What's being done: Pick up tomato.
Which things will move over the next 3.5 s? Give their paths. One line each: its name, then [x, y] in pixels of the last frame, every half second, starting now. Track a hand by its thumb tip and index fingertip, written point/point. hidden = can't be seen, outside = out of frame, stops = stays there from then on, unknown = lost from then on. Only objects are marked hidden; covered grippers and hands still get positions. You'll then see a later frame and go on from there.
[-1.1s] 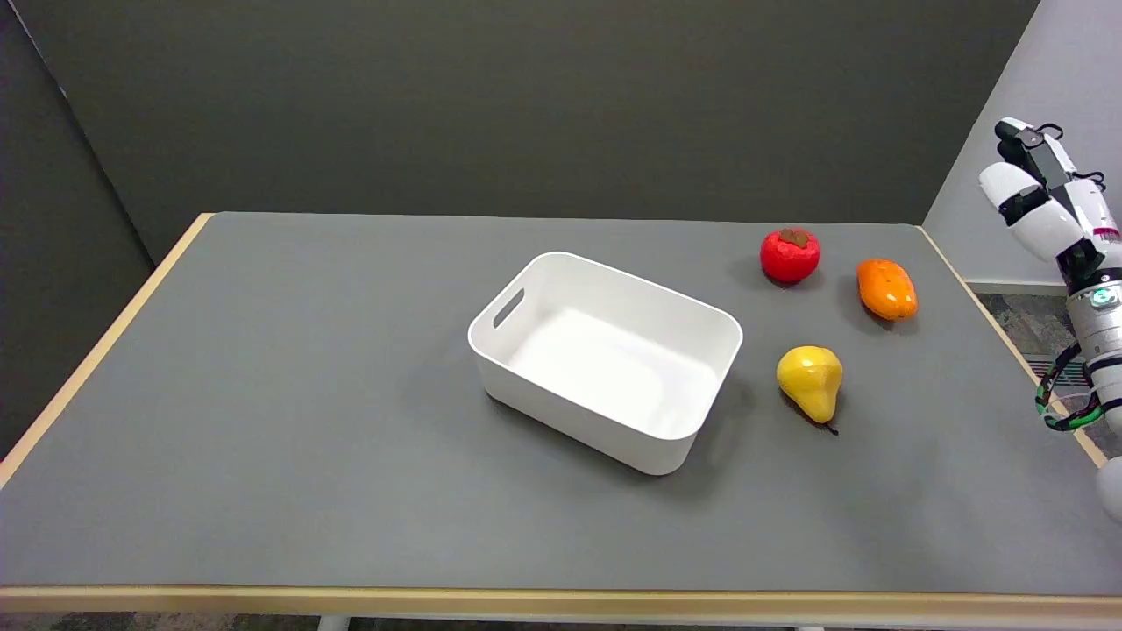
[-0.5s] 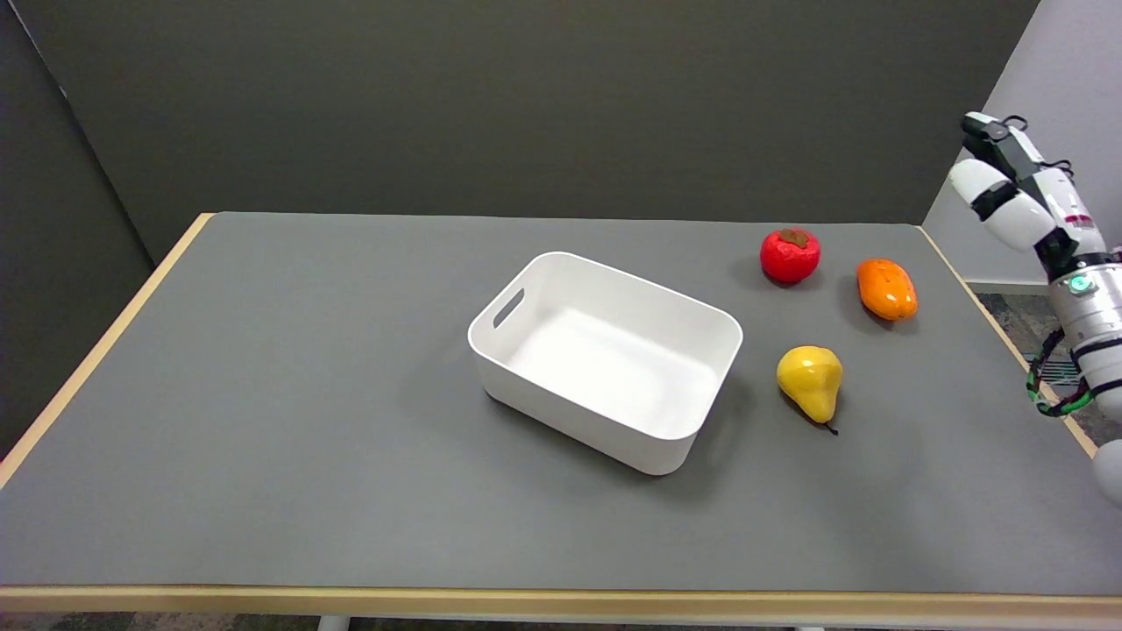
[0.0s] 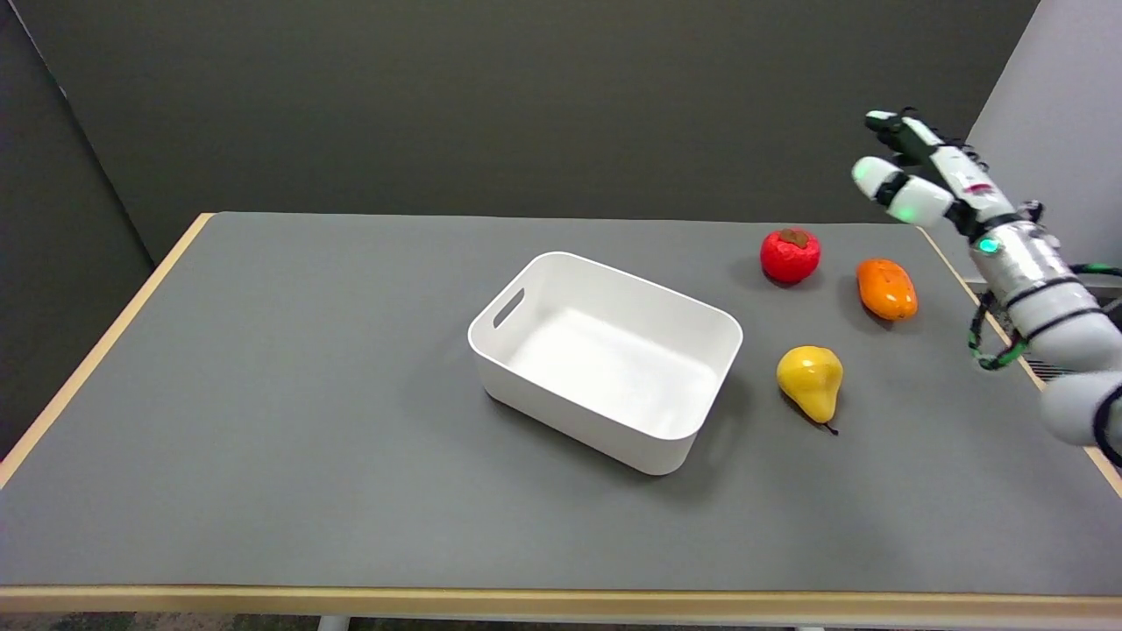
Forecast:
white five-fingered robot hand: [859, 168]/[868, 119] [779, 196]/[793, 148] [755, 216]/[771, 167] [761, 242]/[779, 199] [764, 262]/[780, 222] [761, 279]/[771, 234] [757, 291]/[769, 236] [749, 289]/[770, 230]

